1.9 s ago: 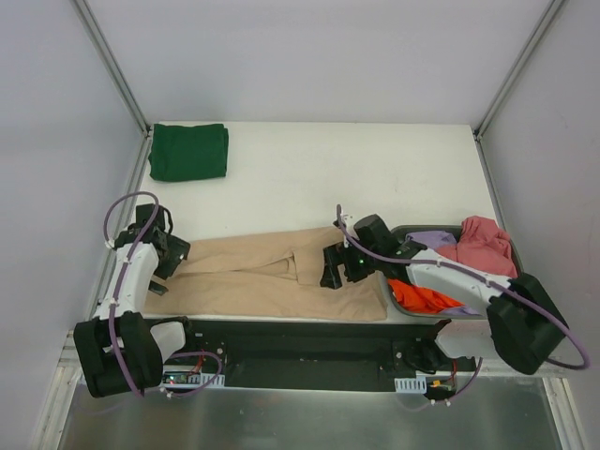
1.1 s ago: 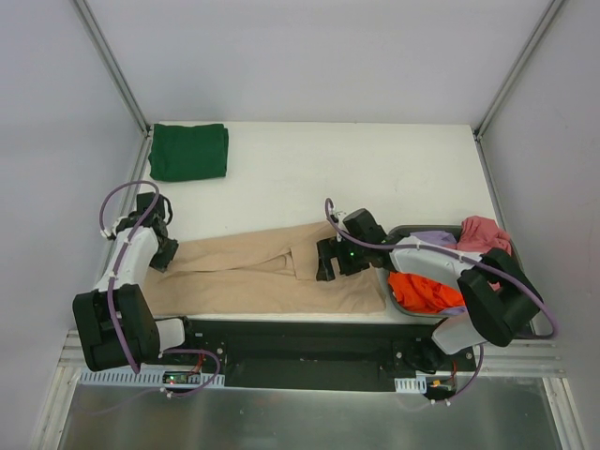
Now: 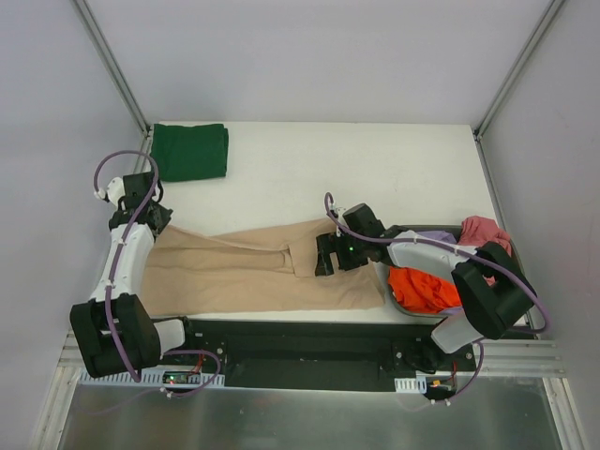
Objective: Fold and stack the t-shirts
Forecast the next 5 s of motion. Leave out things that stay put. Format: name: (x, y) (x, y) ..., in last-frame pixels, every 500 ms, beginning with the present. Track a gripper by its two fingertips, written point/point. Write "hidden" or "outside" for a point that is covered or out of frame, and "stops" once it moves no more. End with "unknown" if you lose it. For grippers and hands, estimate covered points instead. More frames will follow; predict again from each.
tan t-shirt: (267, 270) (269, 271) (271, 271) (272, 270) (274, 269) (272, 254) (278, 240) (290, 234) (298, 234) stops
robot's left gripper: (160, 221)/(161, 221) (157, 237)/(157, 237) (155, 262)/(156, 262) (142, 276)/(157, 244) (200, 276)/(222, 251) (208, 277)/(229, 254) (240, 269)/(263, 250) (301, 271)/(327, 257) (308, 272)/(336, 262) (270, 291)/(300, 286) (270, 309)/(280, 308)
robot's right gripper: (317, 273)/(340, 266) (316, 273)/(339, 266) (316, 272)/(339, 266) (322, 276)/(346, 269) (311, 294)/(336, 287) (316, 263)/(343, 265) (316, 197)/(340, 202) (302, 162)/(323, 169) (309, 155)/(330, 160) (308, 220)/(333, 214) (304, 285)/(331, 277)

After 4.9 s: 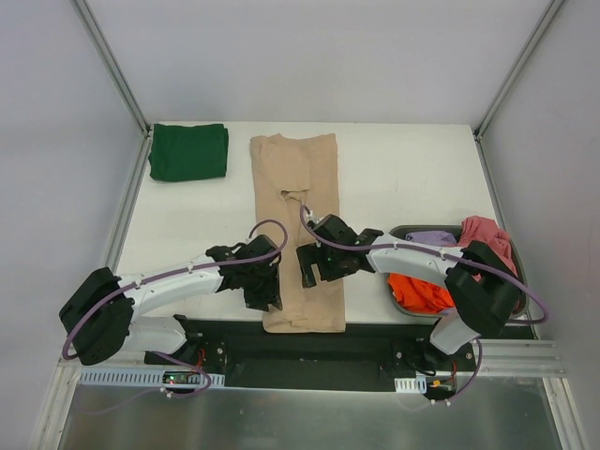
tan t-shirt: (298, 233) (297, 234) (296, 235) (296, 235) (295, 229) (294, 208) (294, 208) (295, 208) (296, 212) (297, 224) (297, 232)
robot's left gripper: (270, 308)/(281, 307) (264, 316)/(265, 316) (238, 326)/(268, 322) (259, 250)/(292, 243) (258, 238)/(288, 230) (261, 220)/(289, 211) (240, 279)/(266, 270) (259, 296)/(260, 295) (262, 297)/(262, 297) (264, 318)/(264, 318) (259, 317)/(259, 317)
robot's right gripper: (304, 285)/(331, 276) (304, 284)/(332, 278) (304, 286)/(331, 278) (304, 283)/(330, 273) (304, 273)/(329, 266) (307, 249)/(331, 245) (330, 271)/(354, 270) (326, 288)/(350, 291) (330, 292)/(338, 294) (339, 314)/(339, 314) (340, 319)/(340, 319)

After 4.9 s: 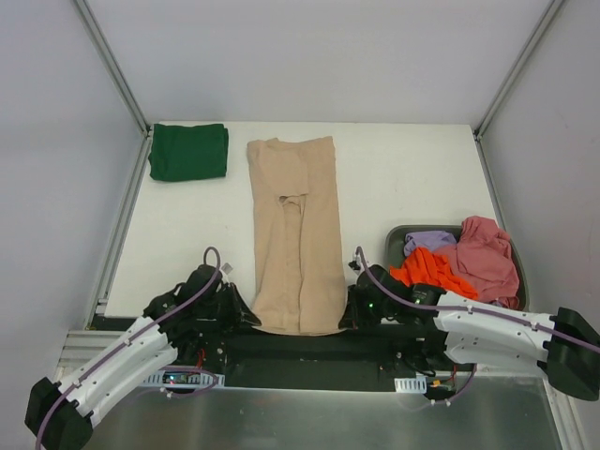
tan t-shirt: (297, 237) (295, 211) (295, 204) (294, 200) stops
robot's left gripper: (259, 322)/(260, 322) (261, 279)/(262, 279) (259, 236)/(260, 235) (257, 216)/(258, 215) (259, 210)/(262, 209) (245, 224)/(271, 209) (245, 252)/(265, 239) (261, 250)/(262, 249) (242, 259)/(257, 249) (242, 269)/(256, 260) (250, 261)/(257, 256)
robot's right gripper: (340, 325)/(340, 325) (341, 268)/(341, 268) (338, 230)/(338, 230) (331, 206)/(331, 206) (332, 204)/(333, 204) (320, 209)/(344, 211) (311, 223)/(336, 226) (292, 185)/(315, 189) (320, 186)/(346, 187) (328, 242)/(350, 246) (315, 252)/(334, 255)

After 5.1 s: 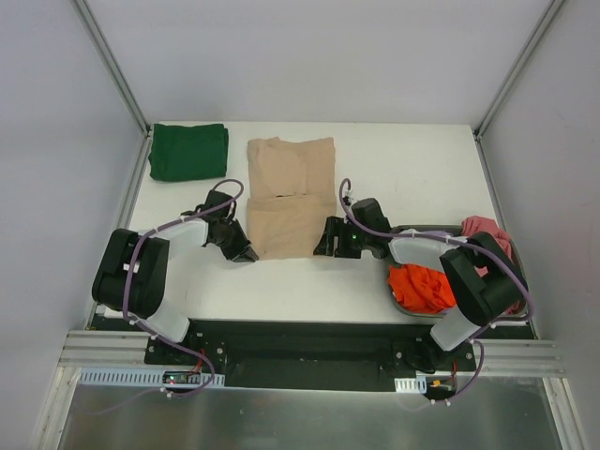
tan t-shirt: (292, 199) (292, 222) (292, 244) (289, 261) (288, 258) (291, 257) (297, 256) (299, 256) (304, 253) stops
robot's left gripper: (254, 259)/(256, 258) (255, 258)/(255, 258) (235, 274)/(235, 273) (212, 271)/(213, 270) (221, 251)/(222, 251) (237, 225)/(237, 225) (253, 211)/(254, 211) (267, 211)/(268, 210) (250, 210)/(277, 197) (261, 238)/(290, 229) (262, 257)/(290, 248)
robot's right gripper: (315, 252)/(332, 253) (329, 255)/(329, 255) (323, 292)/(323, 292) (313, 313)/(313, 313) (318, 294)/(318, 294) (332, 267)/(332, 267) (340, 254)/(340, 254) (346, 247)/(346, 247) (351, 243)/(367, 250) (320, 255)/(343, 258) (319, 238)/(343, 244)

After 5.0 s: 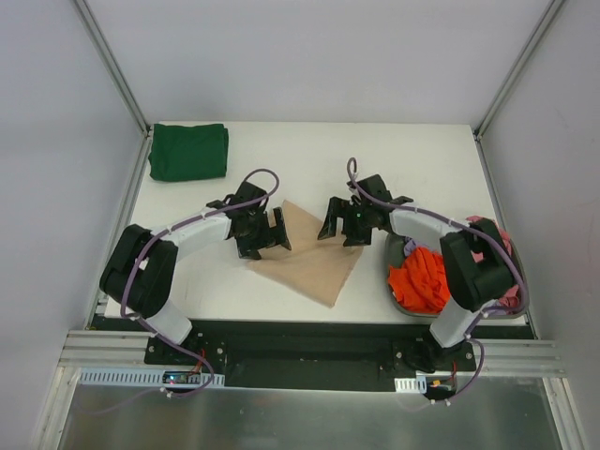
tan t-shirt: (306, 253) (307, 254) (304, 257) (304, 257) (304, 257) (304, 257) (304, 257) (316, 256) (290, 227) (262, 171) (234, 151)
robot's left gripper: (262, 256)/(290, 247) (267, 271)/(296, 262) (270, 246)/(299, 238) (263, 236)/(291, 226) (260, 233)/(288, 223) (241, 240)/(271, 231) (248, 260)/(272, 254) (277, 255)/(278, 254) (257, 212)/(259, 212) (228, 152)/(229, 152) (206, 135)/(207, 135)
robot's right gripper: (319, 237)/(343, 243) (315, 231)/(339, 232) (314, 261)/(335, 257) (317, 280)/(340, 278) (324, 283)/(349, 281) (369, 254)/(399, 253) (383, 258)/(414, 259) (383, 262)/(414, 263) (388, 258)/(419, 260) (394, 255)/(427, 259) (400, 255)/(434, 260)

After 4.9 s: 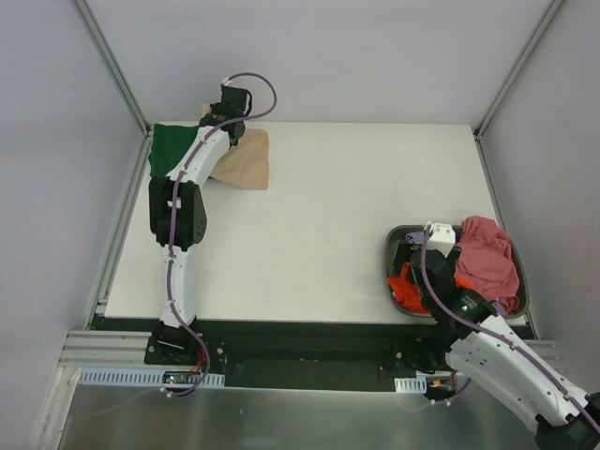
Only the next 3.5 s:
tan t-shirt: (235, 153) (224, 139) (214, 128) (199, 126) (187, 131) (187, 143) stops
robot's left gripper: (207, 135)/(209, 136) (193, 114)/(195, 115) (190, 106)/(192, 106) (170, 107)/(171, 107) (158, 115)/(159, 116) (139, 115)/(170, 119) (172, 139)/(210, 129) (207, 267)/(236, 255)
robot's right gripper: (399, 256)/(433, 259) (404, 254)/(438, 258) (406, 252)/(440, 257) (407, 252)/(441, 257) (409, 251)/(443, 257) (408, 250)/(442, 256) (391, 257)/(424, 257) (365, 264)/(394, 258)

